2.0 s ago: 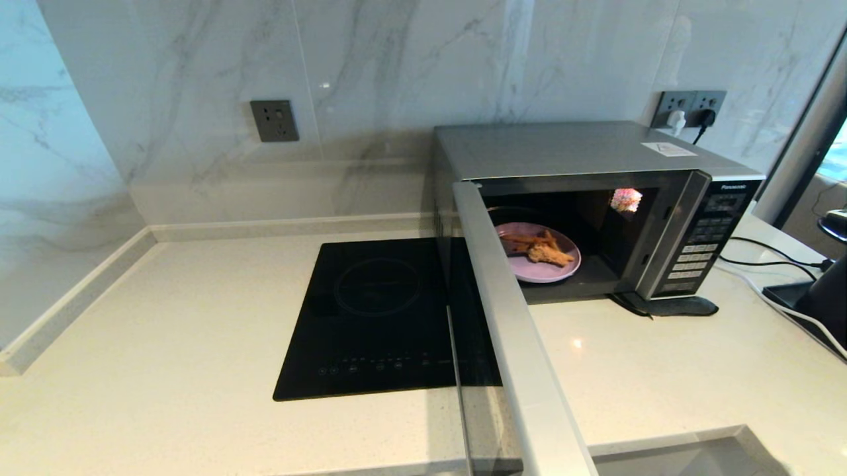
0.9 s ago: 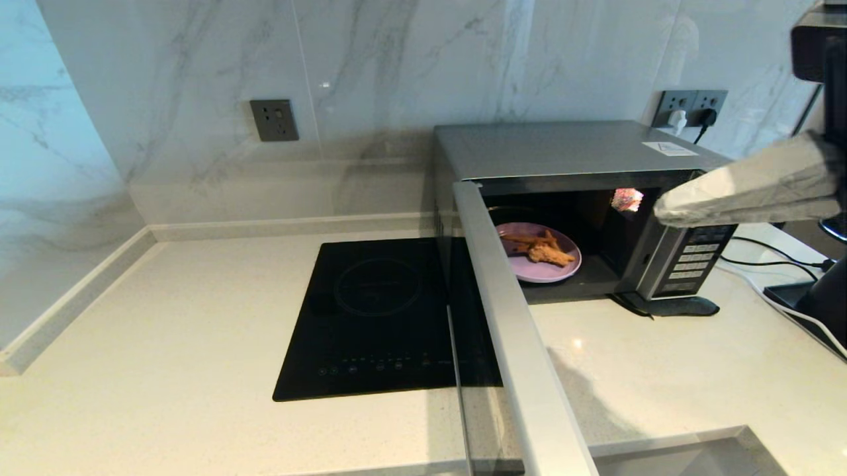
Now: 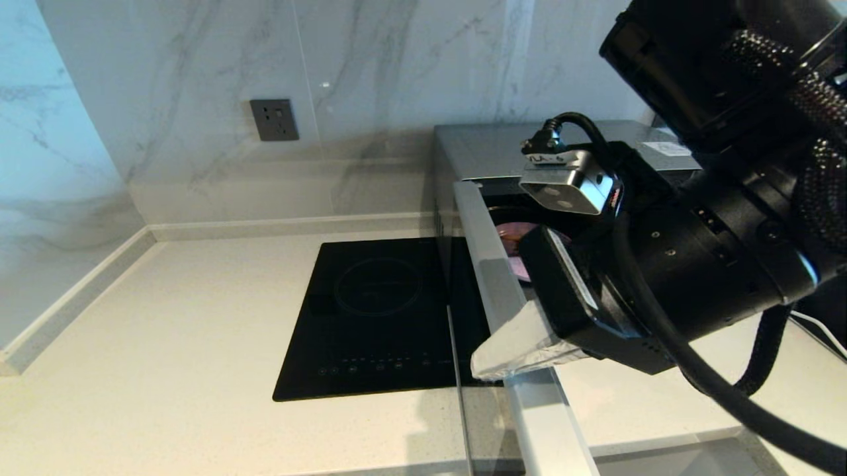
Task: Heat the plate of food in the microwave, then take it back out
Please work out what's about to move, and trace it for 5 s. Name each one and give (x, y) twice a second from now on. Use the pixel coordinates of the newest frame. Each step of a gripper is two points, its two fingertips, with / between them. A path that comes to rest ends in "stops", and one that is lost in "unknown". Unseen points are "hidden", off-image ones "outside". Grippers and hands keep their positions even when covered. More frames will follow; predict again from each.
silver-framed black microwave door: (498, 365) (565, 355) (614, 323) (609, 281) (594, 259) (585, 251) stops
robot's right gripper: (482, 363)/(485, 364) (541, 326)/(543, 327) (644, 298)/(646, 298) (687, 258)/(689, 259) (671, 230)/(672, 231) (664, 215)/(665, 215) (657, 199)/(659, 200) (651, 187)/(652, 187) (695, 182)/(696, 183) (749, 201)/(750, 202) (732, 235)/(733, 236)

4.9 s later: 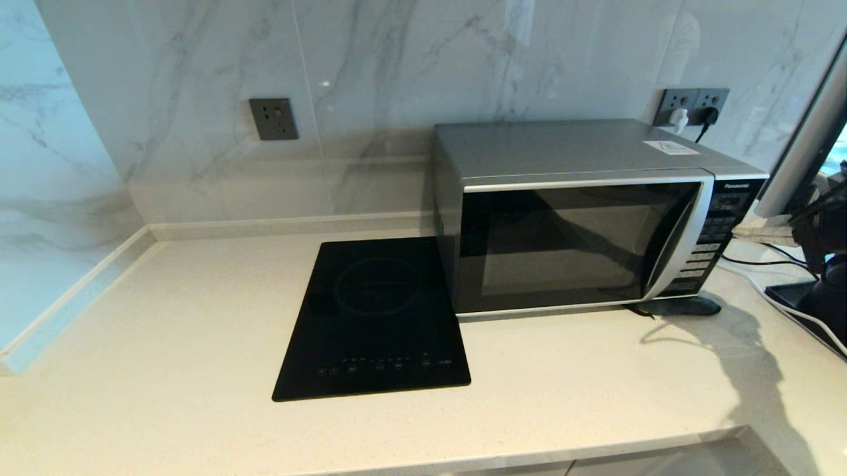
robot's right gripper: (736, 231)/(737, 232) (722, 270)/(722, 271) (714, 284)/(714, 285) (699, 290)/(700, 291) (684, 287)/(685, 288) (682, 283)/(683, 284) (691, 286)/(691, 287) (725, 286)/(726, 288) (792, 269)/(794, 270) outside outside

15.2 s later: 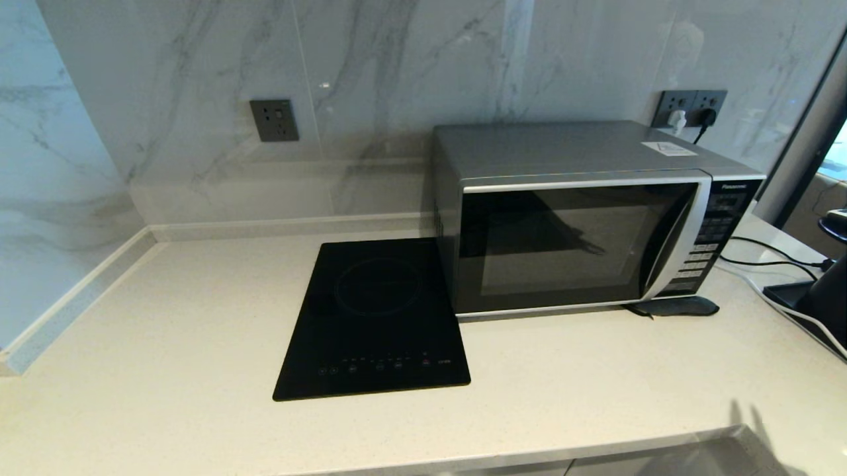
robot's right gripper: outside outside outside (788, 228)/outside (721, 236)/(813, 249) (695, 247)/(777, 259) (667, 245)/(738, 254) (669, 248)/(735, 258) (675, 247)/(738, 258) (684, 249)/(726, 257) (687, 248)/(718, 253)

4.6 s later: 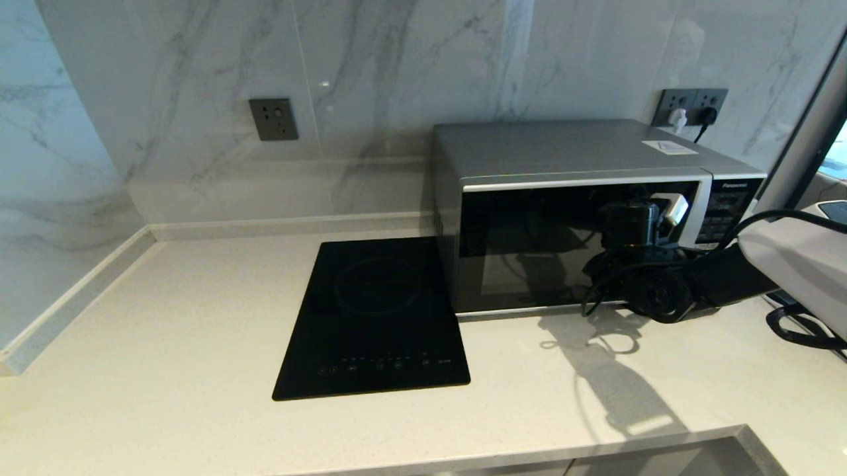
robot's right gripper: (686, 249)/(723, 255) (686, 248)/(718, 253) (683, 246)/(714, 251) (684, 247)/(714, 252) (687, 248)/(716, 254) (689, 248)/(718, 254) (691, 249)/(720, 255) (691, 249)/(720, 255) (688, 250)/(717, 256) (686, 251)/(712, 255) (702, 250)/(704, 250)

